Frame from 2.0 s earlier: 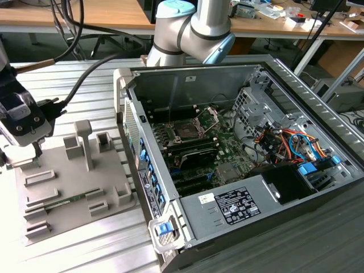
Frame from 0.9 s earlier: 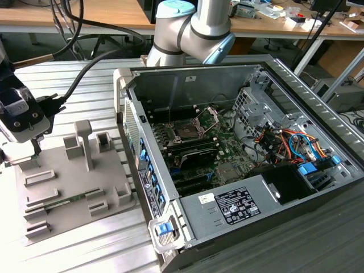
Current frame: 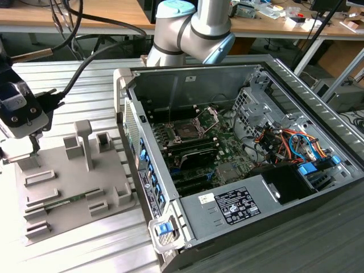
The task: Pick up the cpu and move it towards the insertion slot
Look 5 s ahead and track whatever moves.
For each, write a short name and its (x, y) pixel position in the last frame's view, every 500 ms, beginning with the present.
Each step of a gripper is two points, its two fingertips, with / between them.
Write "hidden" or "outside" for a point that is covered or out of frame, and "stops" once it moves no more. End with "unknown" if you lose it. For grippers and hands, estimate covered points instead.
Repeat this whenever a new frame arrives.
silver square CPU chip: (17, 149) (16, 146) (14, 143) (14, 143) (13, 141) (13, 140) (12, 138) (11, 136) (10, 134) (9, 131) (7, 129)
gripper: (35, 146)/(4, 154) (33, 141)/(0, 150) (33, 140)/outside (32, 140)/outside (32, 138)/outside (31, 137)/outside (30, 135)/outside (29, 134)/outside (28, 131)/outside (27, 129)/outside (26, 126)/outside

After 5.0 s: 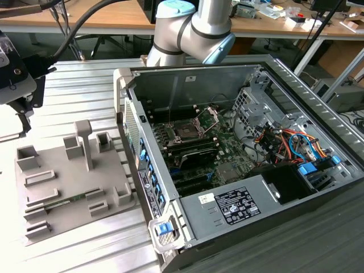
silver square CPU chip: (7, 129) (6, 127) (5, 125) (5, 123) (4, 122) (3, 120) (2, 118) (1, 116) (0, 114) (0, 111) (0, 109)
gripper: (26, 126)/outside (25, 124)/outside (24, 122)/outside (24, 121)/outside (23, 119)/outside (22, 118)/outside (21, 115)/outside (20, 113)/outside (19, 111)/outside (18, 109)/outside (18, 108)/outside

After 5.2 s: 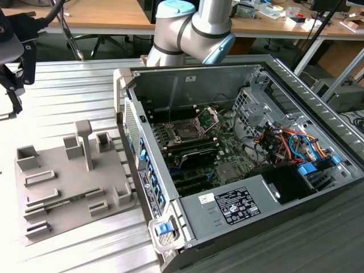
silver square CPU chip: (0, 109) (0, 107) (0, 105) (0, 103) (0, 102) (0, 100) (0, 98) (0, 97) (0, 95) (0, 93) (0, 90)
gripper: (17, 107)/outside (17, 105)/outside (16, 104)/outside (15, 102)/outside (14, 100)/outside (13, 98)/outside (12, 96)/outside (11, 94)/outside (11, 92)/outside (10, 91)/outside (9, 89)/outside

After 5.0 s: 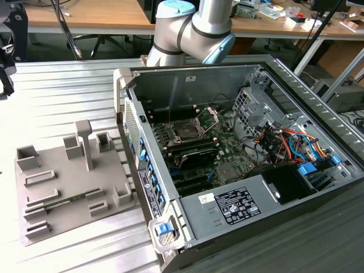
gripper: (9, 89)/outside (8, 87)/outside (7, 85)/outside (7, 84)/outside (6, 83)/outside (7, 83)/outside (11, 83)/outside (15, 83)/outside (18, 83)/outside (20, 83)/outside (23, 83)/outside

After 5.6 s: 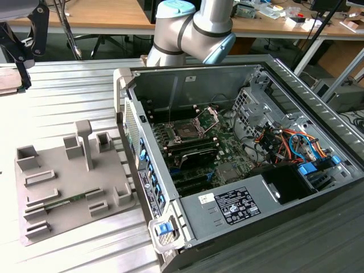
silver square CPU chip: (5, 84) (6, 84) (8, 83) (9, 83) (11, 83) (13, 83) (14, 83) (16, 83) (18, 82) (22, 82) (27, 82)
gripper: (26, 82)/outside (28, 82)/outside (29, 82)/outside (31, 82)/outside (33, 82)/outside (34, 82)/outside (36, 82)/outside (37, 82)/outside (39, 82)/outside (44, 82)/(3, 88) (49, 82)/(9, 88)

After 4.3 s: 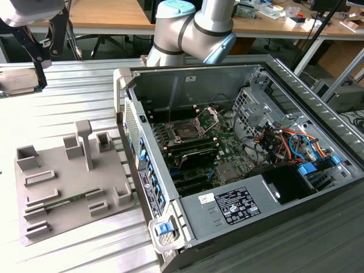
silver square CPU chip: (20, 82) (25, 82) (29, 82) (32, 82) (35, 82) (37, 82) (40, 82) (42, 82) (44, 82) (46, 81) (48, 81)
gripper: (42, 82)/(1, 88) (47, 82)/(7, 88) (51, 82)/(12, 88) (53, 82)/(14, 88) (56, 81)/(17, 88) (58, 81)/(20, 87) (61, 81)/(23, 87) (62, 81)/(25, 87) (65, 81)/(27, 87) (66, 81)/(29, 87) (69, 81)/(32, 87)

